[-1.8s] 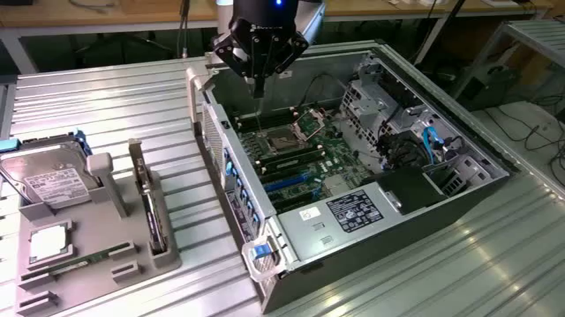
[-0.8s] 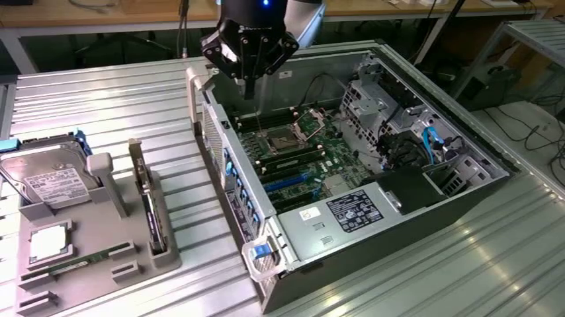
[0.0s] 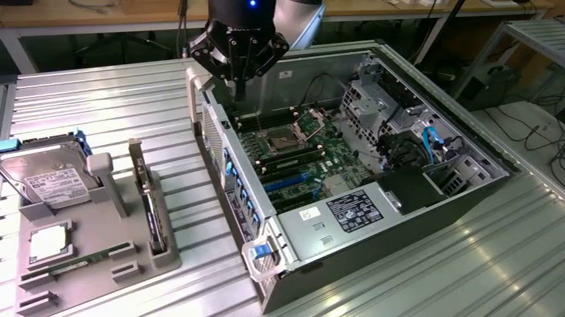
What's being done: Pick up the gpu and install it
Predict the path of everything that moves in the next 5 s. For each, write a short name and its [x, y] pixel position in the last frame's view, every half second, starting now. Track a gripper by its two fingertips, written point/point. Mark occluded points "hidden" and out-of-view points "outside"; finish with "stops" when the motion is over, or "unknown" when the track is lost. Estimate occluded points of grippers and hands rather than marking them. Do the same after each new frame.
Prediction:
gripper: [239, 97]/[239, 97] [234, 98]/[233, 98] [228, 99]/[228, 99] [225, 100]/[224, 100] [221, 101]/[220, 101] [218, 102]/[217, 102] [215, 104]/[215, 105] [213, 106]/[213, 106] [211, 108]/[210, 108] [208, 111]/[207, 111] [204, 113]/[203, 113]

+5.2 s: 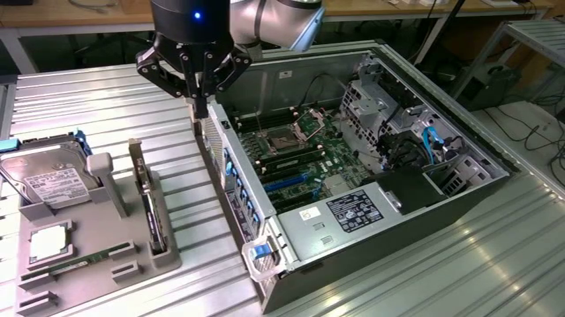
gripper: [202, 114]/[202, 114] [197, 116]/[197, 117] [193, 119]/[193, 119] [187, 121]/[187, 121] [176, 125]/[175, 125] [165, 127]/[164, 127] [156, 128]/[155, 128] [143, 131]/[142, 131] [130, 133]/[130, 133] [123, 135]/[123, 135] [123, 135]/[123, 135]

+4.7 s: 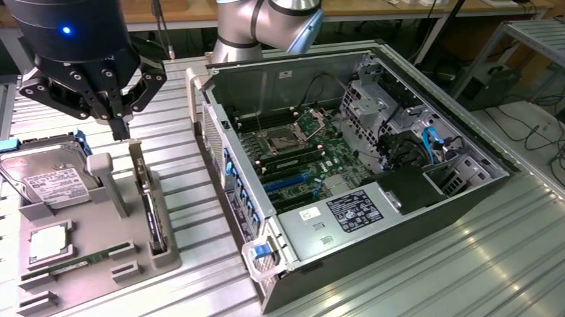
gripper: [123, 135]/[123, 135] [123, 135]/[123, 135] [123, 135]/[123, 135] [123, 135]/[123, 135] [132, 133]/[114, 136] [140, 131]/[105, 137] [149, 128]/[93, 136] [151, 126]/[90, 136] [151, 126]/[90, 136] [152, 129]/[91, 141] [153, 133]/[93, 145]

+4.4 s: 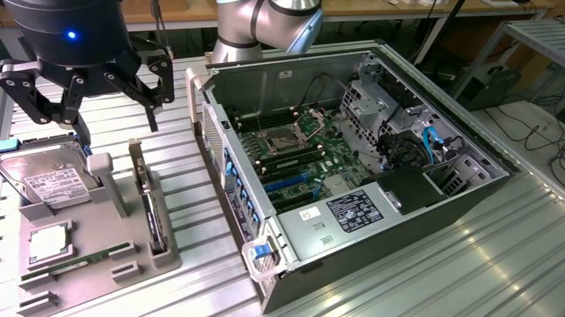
gripper: [151, 128]/[91, 140] [152, 132]/[92, 144] [153, 135]/[94, 148] [154, 139]/[96, 151] [152, 141]/[100, 152] [152, 143]/[101, 154] [153, 144]/[102, 155] [153, 145]/[102, 156] stops

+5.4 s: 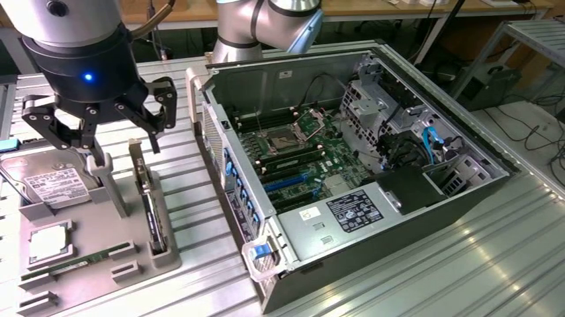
gripper: [154, 150]/[104, 161] [155, 151]/[105, 163] [155, 153]/[106, 164] [155, 155]/[107, 166] [156, 156]/[107, 167] [156, 158]/[108, 169] [157, 160]/[109, 171] [157, 161]/[109, 172] [158, 163]/[110, 174] [158, 166]/[111, 178] [159, 169]/[111, 180]

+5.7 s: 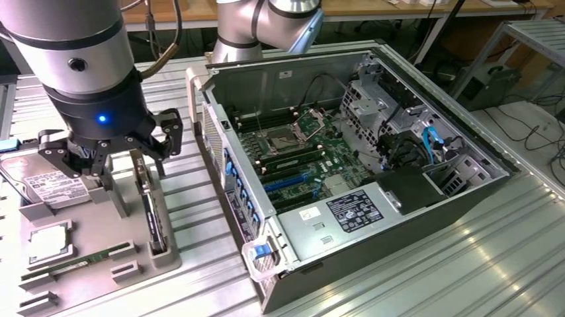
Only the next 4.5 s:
gripper: [159, 174]/[112, 185] [160, 178]/[113, 189] [161, 183]/[116, 194] [162, 187]/[118, 198] [163, 190]/[119, 201] [164, 192]/[120, 204] [164, 194]/[121, 206] [165, 195]/[122, 207] stops

